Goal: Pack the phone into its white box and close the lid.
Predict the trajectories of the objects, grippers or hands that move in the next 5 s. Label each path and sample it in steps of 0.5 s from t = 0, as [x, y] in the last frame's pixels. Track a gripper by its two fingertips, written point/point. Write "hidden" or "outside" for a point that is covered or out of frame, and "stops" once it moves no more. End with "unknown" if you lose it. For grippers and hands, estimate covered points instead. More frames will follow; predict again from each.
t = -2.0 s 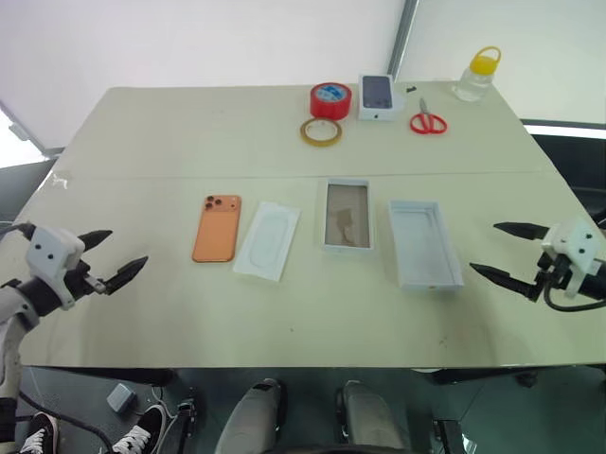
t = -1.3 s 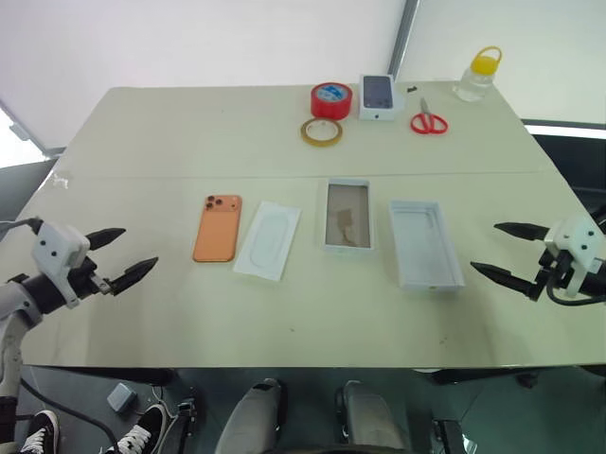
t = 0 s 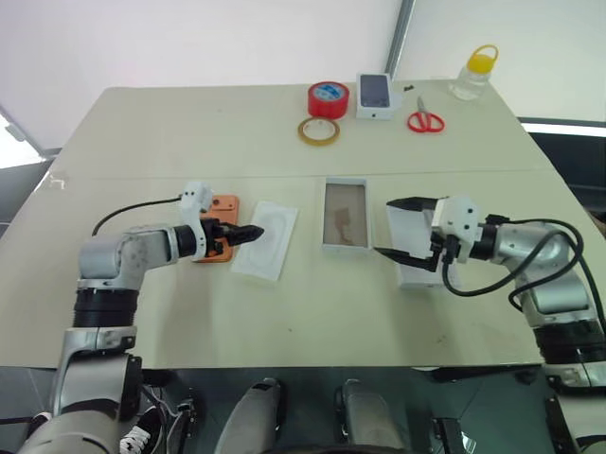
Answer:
white insert tray: [267, 240] [270, 241] [286, 249] [275, 233] [275, 213] [275, 204] [276, 197] [277, 196] [278, 197] [300, 220] [305, 230]
white box base with brown interior: [347, 217] [347, 217] [347, 217] [347, 217] [347, 217] [347, 217] [347, 217] [326, 224] [308, 234] stops
left gripper: [258, 233]/[264, 230] [273, 237]/[281, 234] [271, 248]/[276, 246] [259, 234]/[263, 232] [257, 217]/[260, 215] [257, 208]/[261, 206] [258, 201]/[261, 199] [259, 201]/[262, 198] [260, 201]/[264, 199] [282, 222]/[286, 219] [287, 218]/[293, 212]
right gripper: [385, 203]/[373, 248] [381, 198]/[367, 243] [381, 199]/[366, 243] [350, 220]/[342, 258] [332, 239]/[330, 255] [332, 241]/[330, 260] [333, 243]/[331, 265] [314, 251]/[311, 265] [295, 257]/[293, 271] [351, 242]/[345, 264] [347, 218]/[338, 243]

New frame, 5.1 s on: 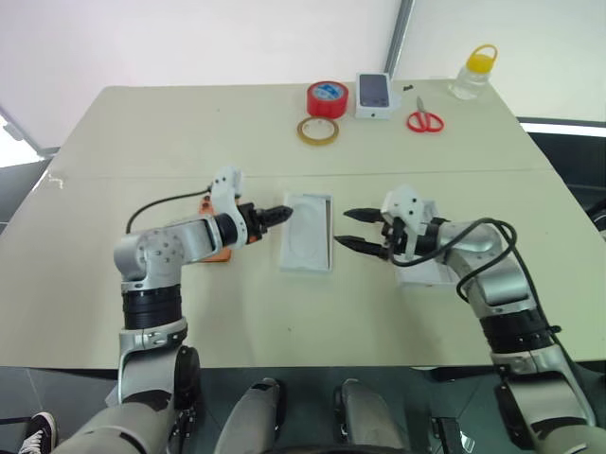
orange phone: [217, 229] [217, 229] [215, 229] [208, 230] [208, 230] [208, 230] [208, 230] [207, 230] [203, 231] [209, 229] [212, 225]
white box lid with orange phone picture: [424, 245] [424, 245] [423, 244] [417, 241] [417, 241] [417, 241] [417, 241] [415, 241] [409, 238] stops
left gripper: [287, 216]/[294, 209] [224, 199]/[244, 209] [205, 191]/[227, 201] [201, 183]/[223, 193] [204, 181]/[226, 191] [206, 186]/[227, 195] [197, 204]/[215, 208] [172, 225]/[178, 218] [187, 234]/[193, 229] [205, 236]/[211, 232] [213, 237]/[217, 234]
right gripper: [343, 213]/[333, 237] [300, 221]/[299, 223] [292, 229]/[291, 232] [298, 231]/[298, 234] [295, 230]/[295, 233] [301, 223]/[301, 226] [272, 214]/[271, 217] [222, 215]/[222, 218] [225, 233]/[225, 236] [224, 237]/[224, 240] [227, 242]/[227, 244]

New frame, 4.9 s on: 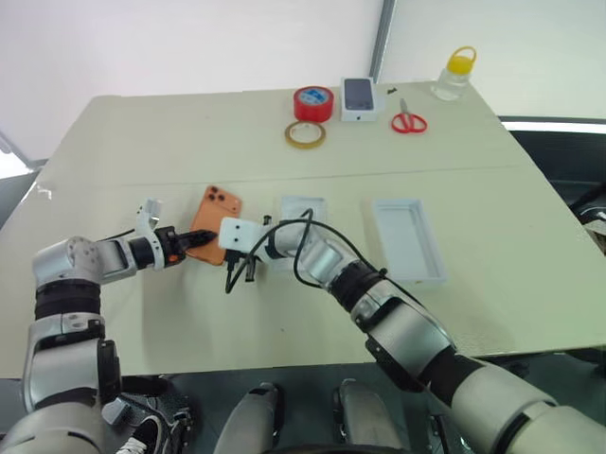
orange phone: [213, 225] [209, 227] [219, 216] [228, 205] [234, 199] [239, 199] [250, 199] [268, 225] [286, 236] [290, 239] [292, 240]
white insert tray: [302, 234] [298, 234] [301, 233] [303, 232] [305, 232] [299, 236] [286, 239] [291, 239] stops
white box base with brown interior: [302, 236] [298, 236] [301, 235] [303, 234] [305, 234] [299, 238] [286, 241] [291, 241] stops
white box lid with orange phone picture: [409, 241] [405, 239] [408, 240] [411, 241] [413, 241] [413, 241] [413, 241] [419, 244] stops
left gripper: [213, 236]/[218, 234] [211, 240]/[216, 237] [222, 230]/[226, 226] [233, 219]/[237, 215] [241, 212]/[244, 207] [244, 213]/[248, 209] [256, 212]/[259, 208] [274, 237]/[277, 234] [284, 237]/[291, 230] [282, 236]/[288, 229] [265, 233]/[270, 228]
right gripper: [227, 241]/[227, 244] [225, 243]/[225, 246] [250, 250]/[250, 256] [275, 257]/[275, 267] [296, 264]/[295, 275] [295, 271]/[294, 278] [279, 270]/[278, 286] [322, 254]/[318, 293] [316, 244]/[309, 282] [327, 227]/[317, 263] [335, 222]/[327, 245]

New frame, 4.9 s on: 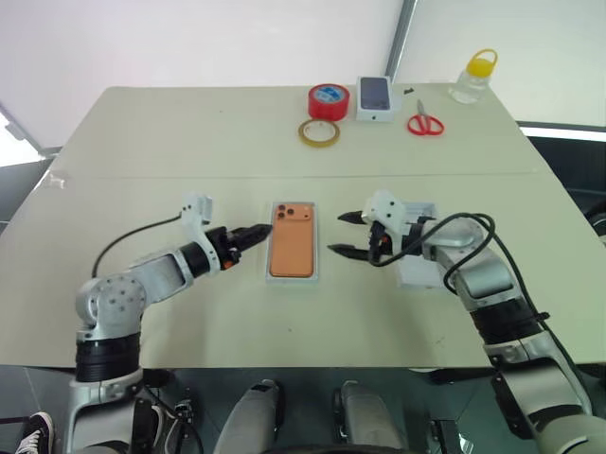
orange phone: [292, 240] [294, 240] [339, 238] [375, 237] [379, 238] [371, 236] stops
white insert tray: [293, 239] [293, 239] [338, 237] [375, 236] [379, 237] [372, 236] stops
white box base with brown interior: [293, 242] [293, 242] [338, 239] [375, 238] [379, 239] [372, 238] stops
white box lid with orange phone picture: [423, 245] [423, 245] [443, 246] [461, 247] [465, 247] stops
left gripper: [267, 232]/[273, 225] [259, 236]/[261, 238] [307, 232]/[309, 234] [345, 230]/[347, 233] [348, 231]/[351, 234] [305, 209]/[308, 212] [276, 204]/[288, 225] [278, 215]/[287, 241] [281, 226]/[288, 255] [275, 228]/[280, 259] [274, 225]/[281, 255]
right gripper: [337, 218]/[327, 246] [327, 237]/[326, 240] [365, 231]/[364, 234] [397, 227]/[396, 230] [401, 229]/[401, 232] [413, 218]/[412, 220] [429, 208]/[413, 227] [430, 236]/[425, 240] [433, 256]/[428, 253] [429, 251]/[423, 248] [433, 247]/[428, 246]

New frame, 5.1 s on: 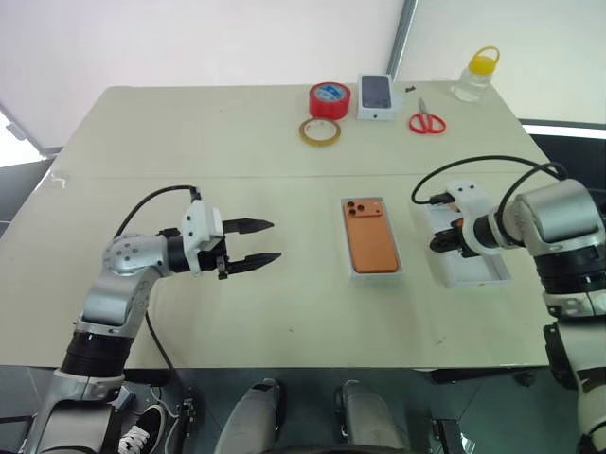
white box lid with orange phone picture: [467, 243] [451, 222] [367, 173] [337, 203] [328, 216] [339, 219] [357, 228] [359, 231] [364, 232] [369, 232] [371, 232]
left gripper: [275, 224]/[282, 253] [276, 221]/[284, 249] [280, 202]/[294, 225] [284, 199]/[299, 220] [296, 201]/[308, 218] [321, 207]/[327, 213] [352, 217]/[355, 219] [328, 217]/[330, 219] [320, 224]/[322, 226] [332, 227]/[335, 229] [337, 227]/[340, 229]
right gripper: [435, 247]/[429, 246] [429, 223]/[425, 222] [362, 169]/[356, 165] [333, 198]/[327, 194] [326, 209]/[320, 205] [343, 208]/[336, 202] [401, 182]/[396, 175] [399, 218]/[396, 214] [393, 220]/[391, 217] stops

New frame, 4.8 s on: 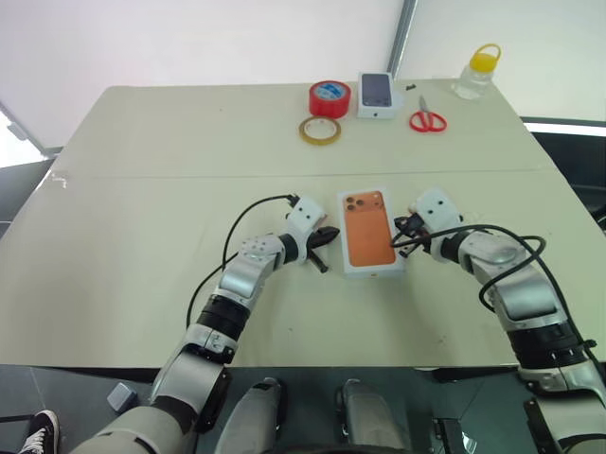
left gripper: [337, 228]/[340, 230] [337, 225]/[340, 227] [338, 223]/[341, 225] [340, 229]/[343, 232] [344, 234]/[347, 236] [347, 232]/[350, 235] [349, 227]/[352, 230] [353, 207]/[356, 210] [357, 187]/[360, 190] [352, 192]/[360, 203] [337, 201]/[353, 224]
right gripper: [396, 222]/[394, 219] [396, 221]/[394, 219] [398, 221]/[396, 219] [404, 228]/[402, 225] [407, 234]/[405, 231] [408, 236]/[406, 233] [409, 230]/[407, 227] [411, 212]/[409, 210] [413, 195]/[411, 192] [402, 203]/[395, 210] [400, 207]/[385, 230]

